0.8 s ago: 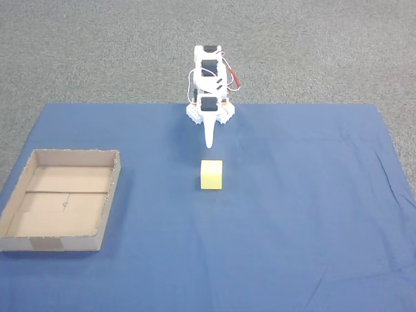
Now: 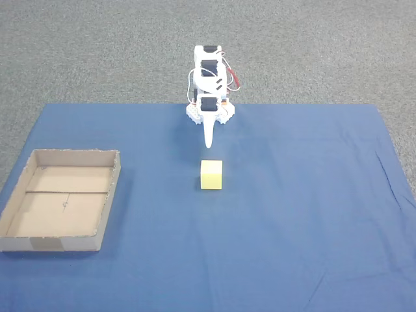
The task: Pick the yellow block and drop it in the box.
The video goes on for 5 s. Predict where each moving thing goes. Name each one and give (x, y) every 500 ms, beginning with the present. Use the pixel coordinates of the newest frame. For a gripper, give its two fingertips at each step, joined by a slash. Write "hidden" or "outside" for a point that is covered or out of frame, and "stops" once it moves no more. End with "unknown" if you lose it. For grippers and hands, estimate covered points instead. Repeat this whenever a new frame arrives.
yellow block: (211, 175) (211, 175) (184, 138) (157, 101) (122, 87) (64, 157) (48, 209) stops
white robot gripper: (209, 147)/(209, 144) (199, 136)/(200, 130) (173, 112)/(179, 111) (147, 87)/(158, 91) (113, 83)/(128, 90) (54, 159)/(69, 157) (58, 172)/(76, 170) (169, 152)/(174, 150) (211, 146)/(211, 143) stops

